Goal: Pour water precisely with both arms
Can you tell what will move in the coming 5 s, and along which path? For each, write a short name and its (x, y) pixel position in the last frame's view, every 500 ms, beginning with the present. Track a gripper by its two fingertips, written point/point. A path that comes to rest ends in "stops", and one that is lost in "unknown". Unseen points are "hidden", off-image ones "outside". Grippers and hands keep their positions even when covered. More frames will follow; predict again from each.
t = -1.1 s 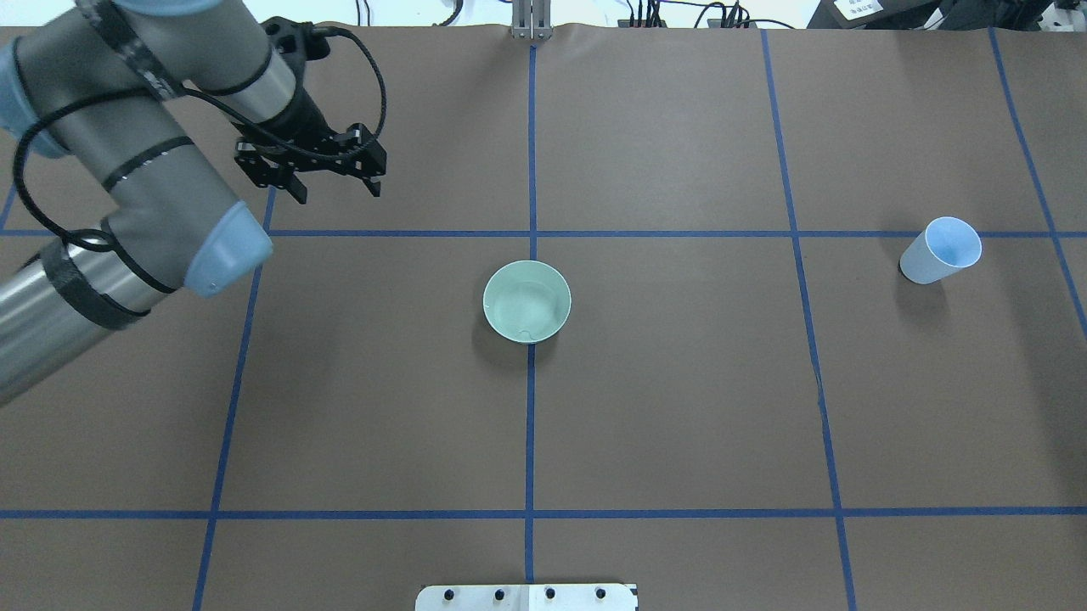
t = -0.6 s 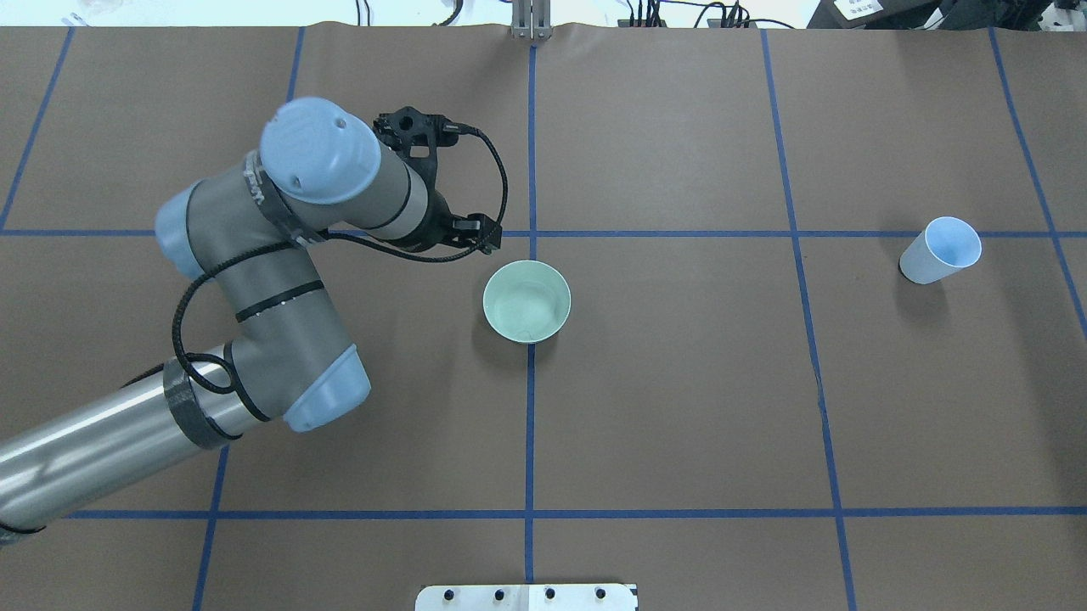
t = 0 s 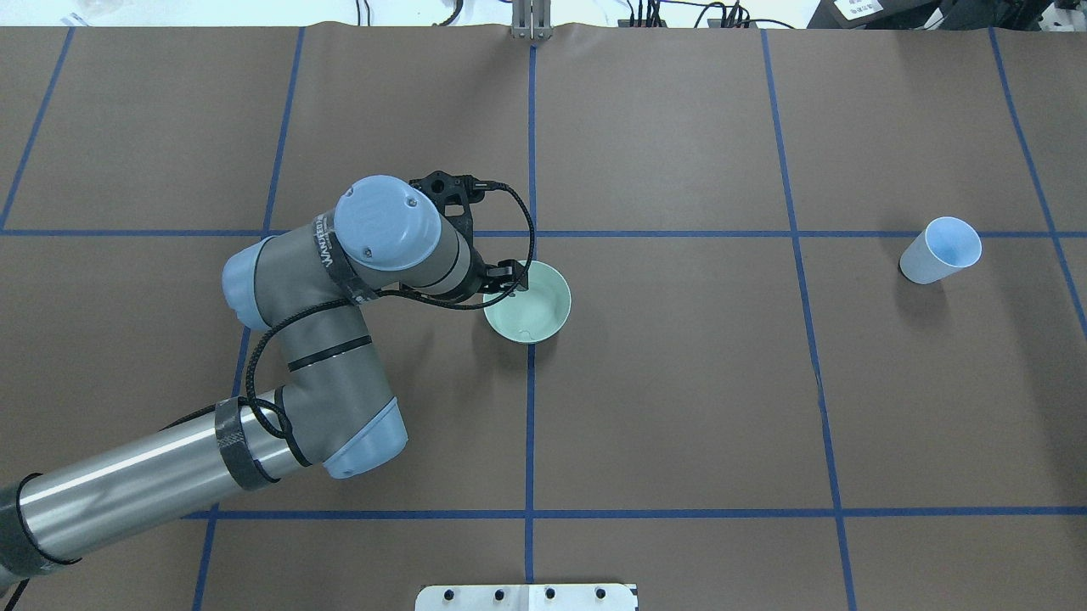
pale green bowl: (527, 302) (527, 302) (529, 308) (532, 311) (480, 303) (394, 298) (306, 293) (208, 282) (157, 272) (146, 278) (146, 278)
robot's left gripper: (450, 291)/(512, 288) (451, 301)/(508, 296) (476, 317)/(505, 315) (492, 314)/(494, 314) (477, 293)/(479, 293) (388, 288)/(390, 288) (267, 284)/(269, 284) (175, 268)/(177, 269) (127, 256)/(128, 257) (117, 260)/(123, 263) (85, 238)/(126, 257)

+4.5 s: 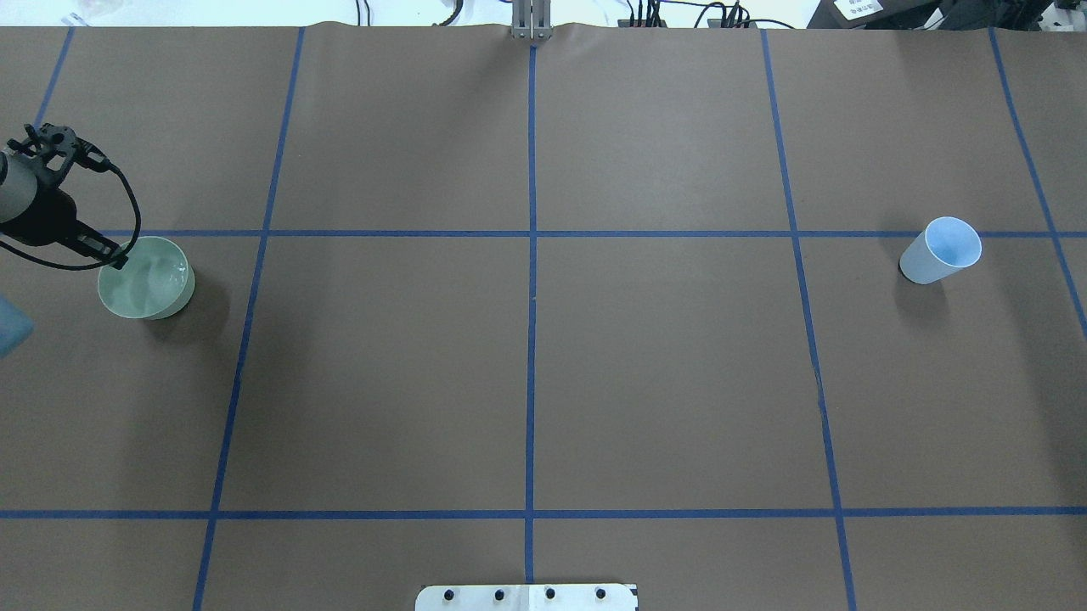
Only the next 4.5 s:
robot's left gripper: (116, 260)/(124, 264) (84, 237)/(126, 257) outside/(10, 187) outside outside outside outside outside outside outside

